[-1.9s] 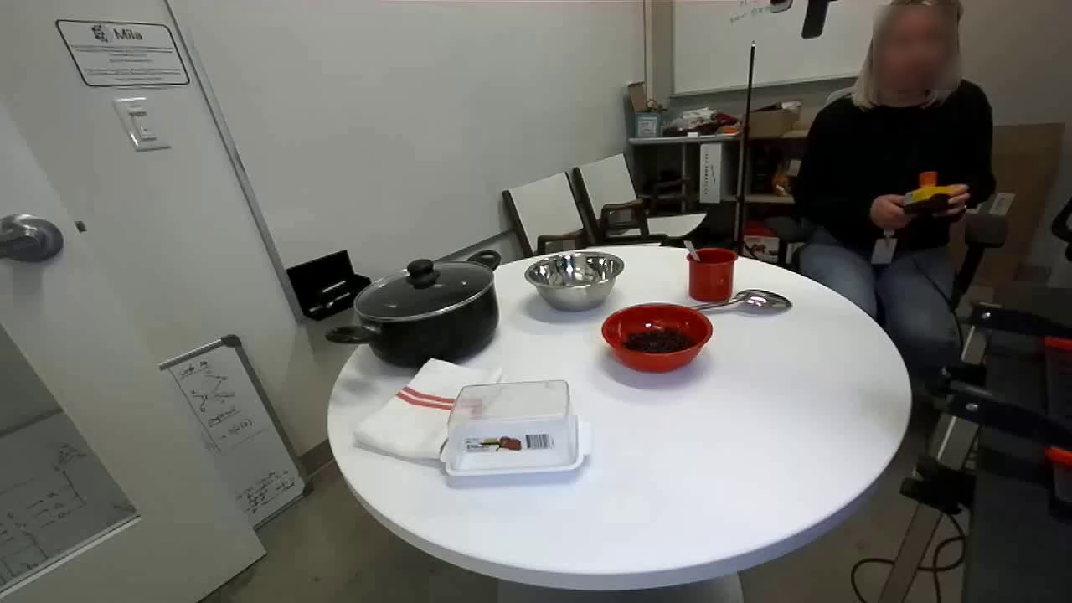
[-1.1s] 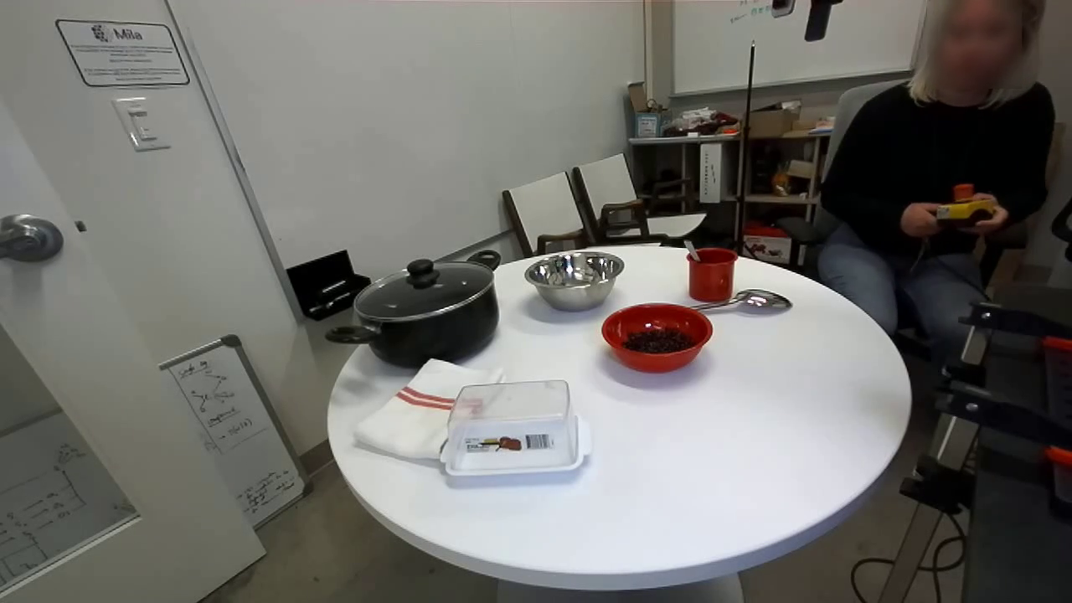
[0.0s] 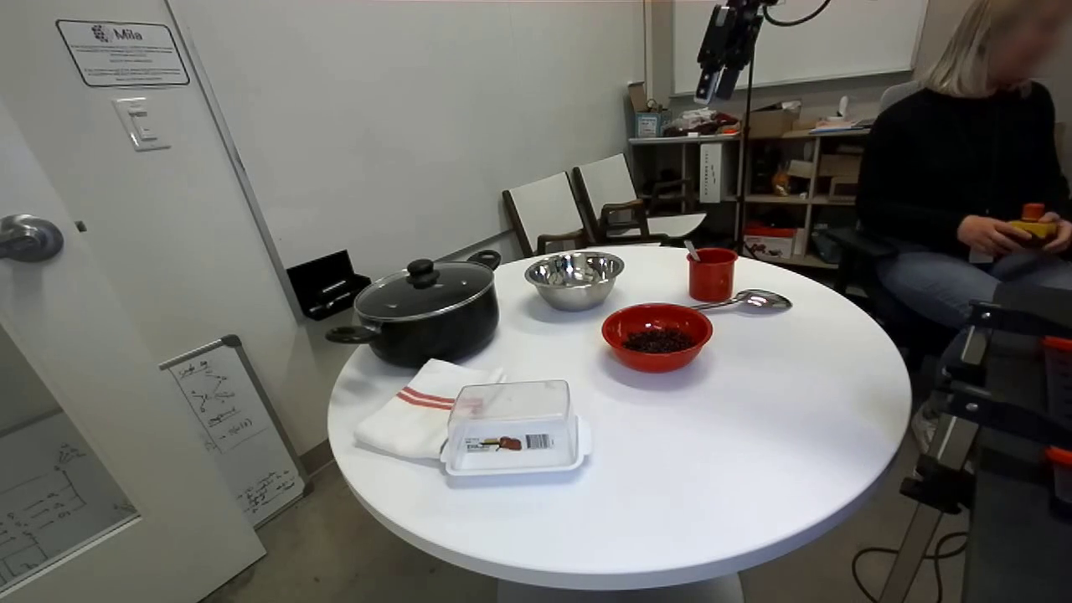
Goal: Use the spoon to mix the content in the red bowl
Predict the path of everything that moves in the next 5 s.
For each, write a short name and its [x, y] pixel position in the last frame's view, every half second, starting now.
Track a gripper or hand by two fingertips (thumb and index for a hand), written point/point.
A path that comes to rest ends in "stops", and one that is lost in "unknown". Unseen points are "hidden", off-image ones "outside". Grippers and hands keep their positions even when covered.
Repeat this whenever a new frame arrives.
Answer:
yellow emergency stop box: [1032, 230] [1047, 261] [1063, 280] [1053, 284] stops
hand on the left: [1017, 228]/[1028, 243] [1036, 254]/[1049, 269] [1047, 269]/[1059, 281] outside outside outside outside outside outside outside outside
hand on the right: [1049, 218]/[1047, 240] [1061, 249]/[1057, 266] outside outside outside outside outside outside outside outside outside
gripper: [721, 99]/[702, 104] [698, 129]/[685, 150] [696, 147]/[677, 171] [696, 146]/[664, 168] [717, 133]/[684, 162] [712, 156]/[680, 193] [719, 180]/[688, 218] [736, 206]/[708, 242] [730, 204]/[709, 240] [709, 210]/[692, 246] [688, 208]/[670, 243]

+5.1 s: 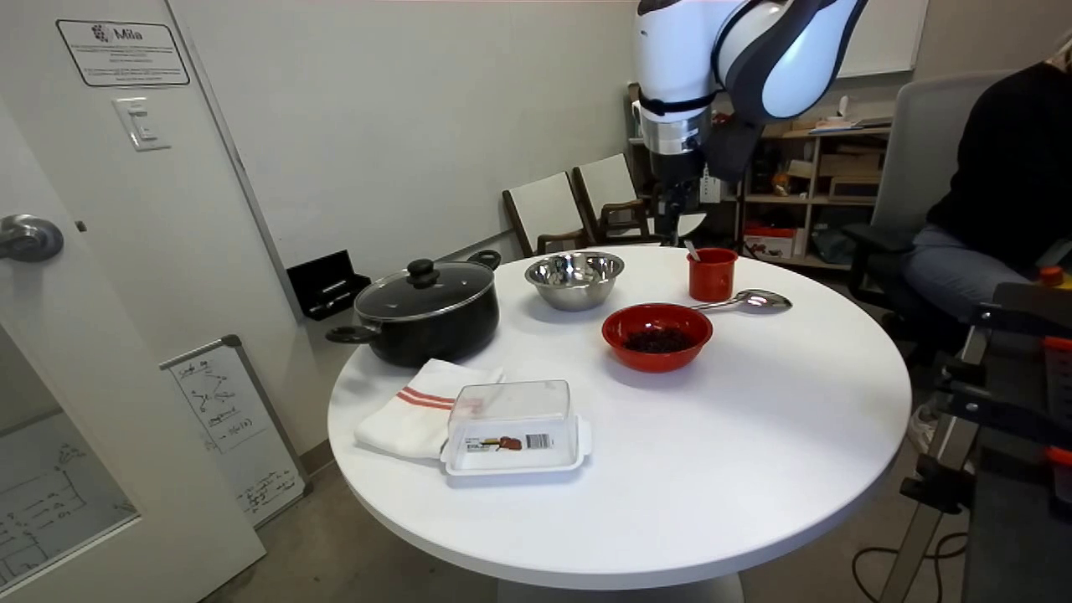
gripper: [688, 209]/[670, 244] [690, 207]/[671, 243] [691, 218]/[670, 251] [688, 221]/[667, 254] [696, 225]/[675, 257] [704, 226]/[682, 259] [705, 235]/[689, 260] [704, 238]/[689, 262] [700, 240]/[688, 260] [692, 247]/[690, 249] [689, 244]/[688, 246]

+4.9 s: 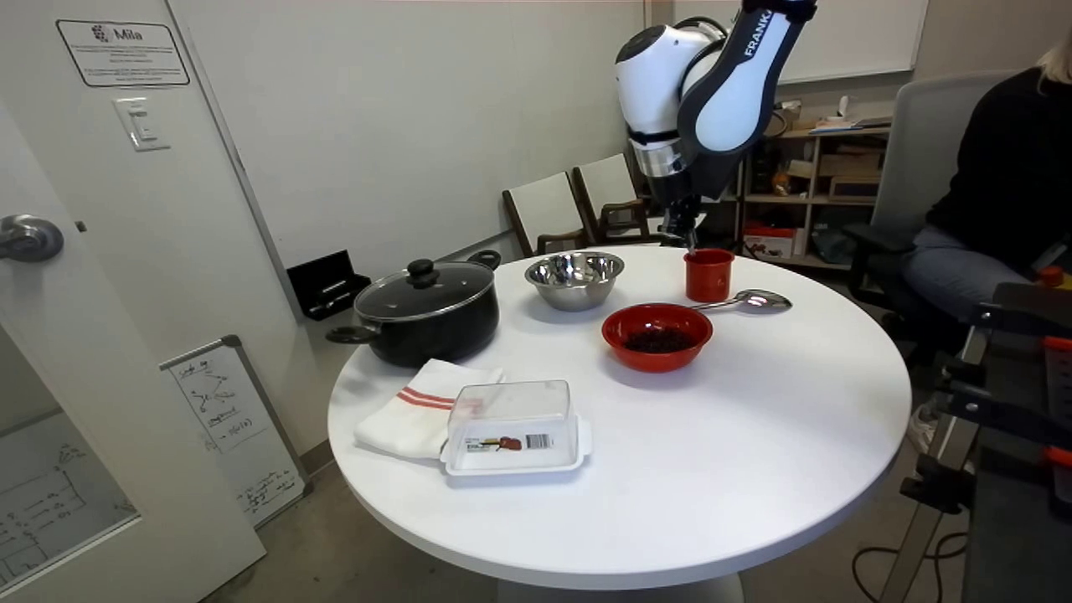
small metal spoon: [695, 260] [690, 253] [681, 239] [671, 225] [659, 229] [667, 248] [683, 271] [680, 279] [672, 285] [663, 289] [654, 291]
gripper: [689, 244]/[688, 246] [684, 238]/[683, 240] [673, 205]/[672, 207] [668, 196]/[667, 198] [658, 186]/[657, 187] [670, 204]/[669, 204] [684, 229]/[684, 229] [683, 239]/[683, 239] [675, 245]/[675, 246] [668, 254]/[668, 254] [660, 257]/[660, 257]

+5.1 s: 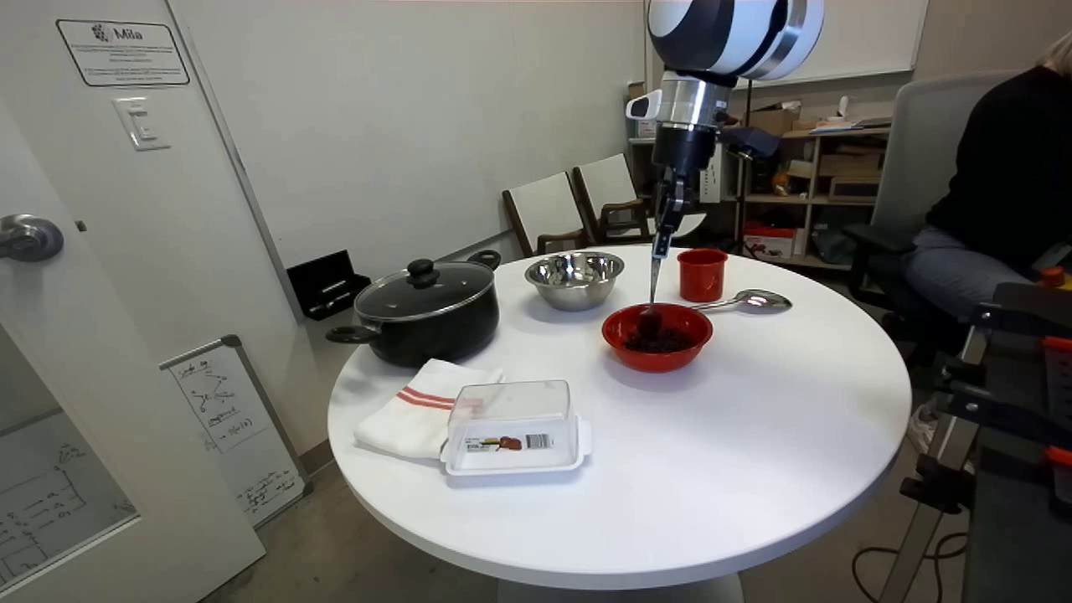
small metal spoon: [653, 291] [656, 293] [671, 287] [684, 290] [676, 292] [661, 289] [651, 287] [648, 287] [653, 291] [655, 287] [664, 289]
gripper: [658, 257]/[659, 258] [661, 263]/[661, 264] [671, 257]/[672, 258] [687, 262]/[687, 263] [679, 264]/[679, 264] [664, 261]/[664, 261] [652, 258]/[652, 259] [654, 263]/[655, 264] [661, 263]/[662, 264] [657, 256]/[657, 257] [665, 258]/[665, 259]

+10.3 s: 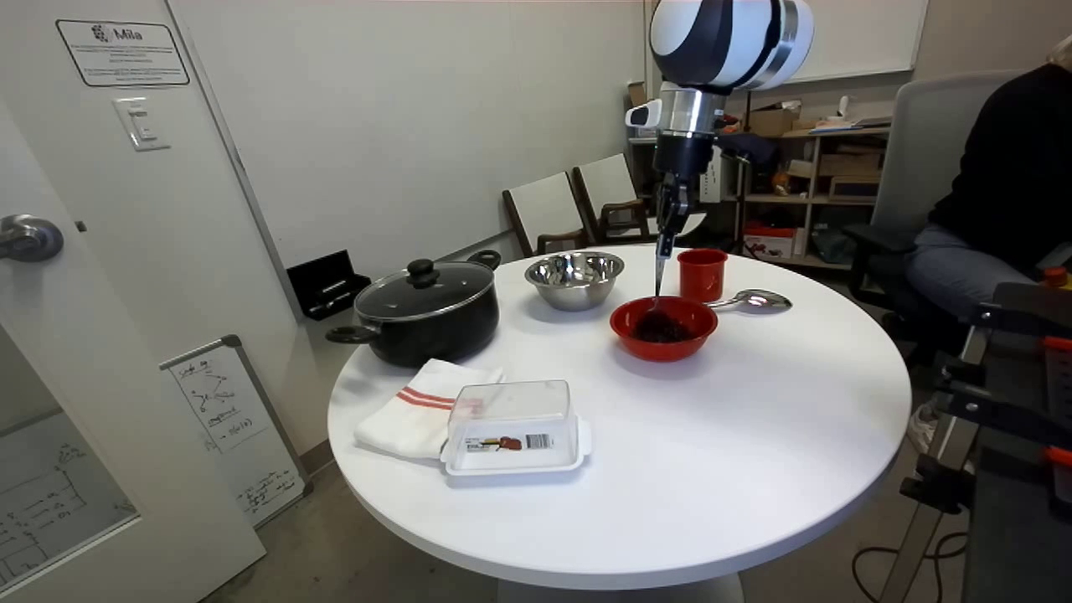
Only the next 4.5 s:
small metal spoon: [658, 288] [677, 287] [685, 291] [672, 293] [659, 285] [649, 274] [641, 230] [654, 192] [681, 175] [691, 194]
hand on the left: outside outside outside outside outside outside outside [1049, 230]/[1052, 248] [1003, 228]/[1000, 244] [962, 225]/[956, 239]
gripper: [663, 258]/[663, 258] [677, 256]/[677, 257] [688, 264]/[689, 265] [676, 268]/[676, 268] [658, 261]/[659, 261] [654, 249]/[654, 250] [644, 200]/[644, 200] [661, 159]/[660, 159] [688, 142]/[687, 143] [696, 164]/[695, 164]

